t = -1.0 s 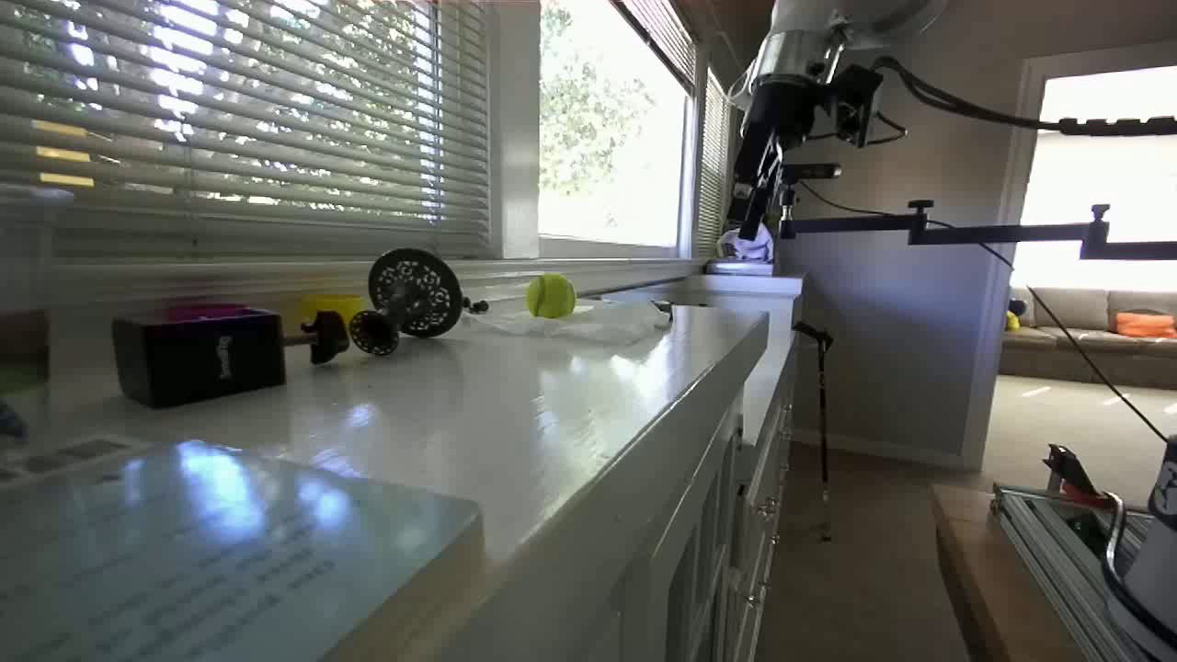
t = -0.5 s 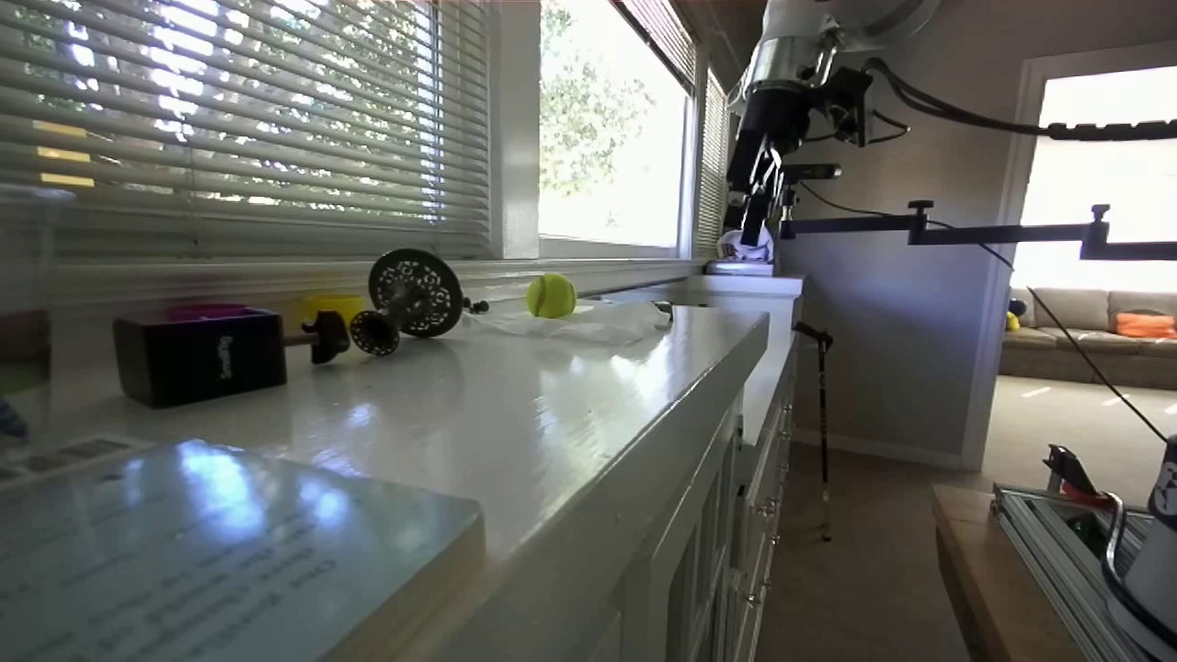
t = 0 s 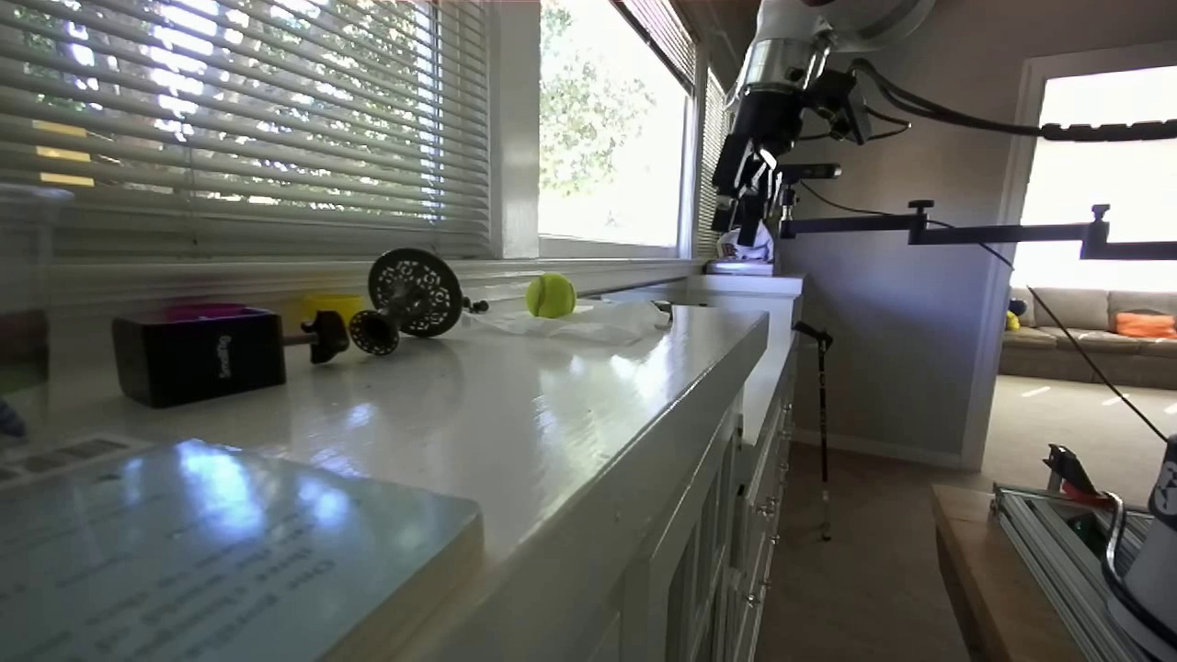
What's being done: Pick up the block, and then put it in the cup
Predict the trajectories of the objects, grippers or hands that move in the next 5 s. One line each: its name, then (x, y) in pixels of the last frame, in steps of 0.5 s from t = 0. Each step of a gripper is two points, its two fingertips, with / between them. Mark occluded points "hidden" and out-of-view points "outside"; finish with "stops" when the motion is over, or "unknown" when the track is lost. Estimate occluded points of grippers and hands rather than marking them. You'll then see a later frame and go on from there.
small wooden block: (669, 314) (669, 314) (669, 314) (669, 314) (669, 309) (669, 294) (678, 268) (651, 219) (576, 153) (500, 86) (449, 45)
gripper: (746, 247)/(722, 235) (734, 276)/(686, 271) (713, 289)/(656, 288) (697, 311)/(656, 313) (680, 312)/(664, 314) (680, 309)/(664, 310) (686, 268)/(670, 267) (691, 259)/(675, 257) (599, 203)/(582, 196) (490, 103)/(468, 86) (461, 82)/(438, 62)

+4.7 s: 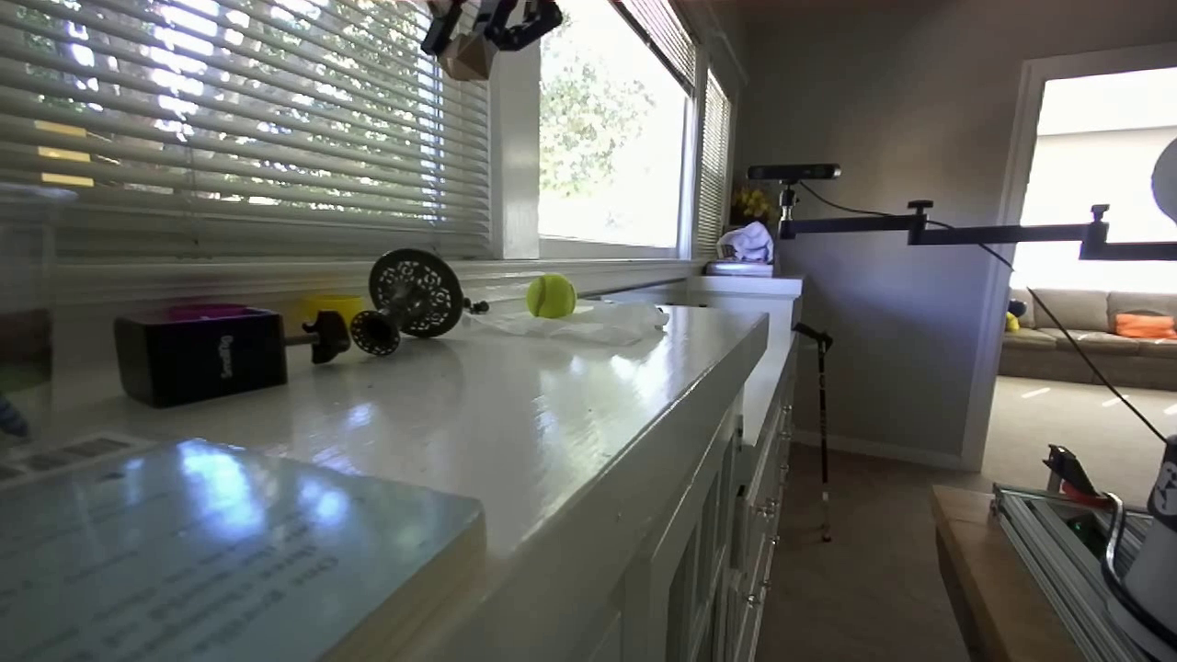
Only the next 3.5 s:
small wooden block: (465, 55) (435, 37) hidden (88, 22) hidden hidden hidden (9, 269)
gripper: (459, 80)/(435, 60) (443, 75)/(418, 54) outside (87, 37)/outside outside outside outside (21, 42)/outside

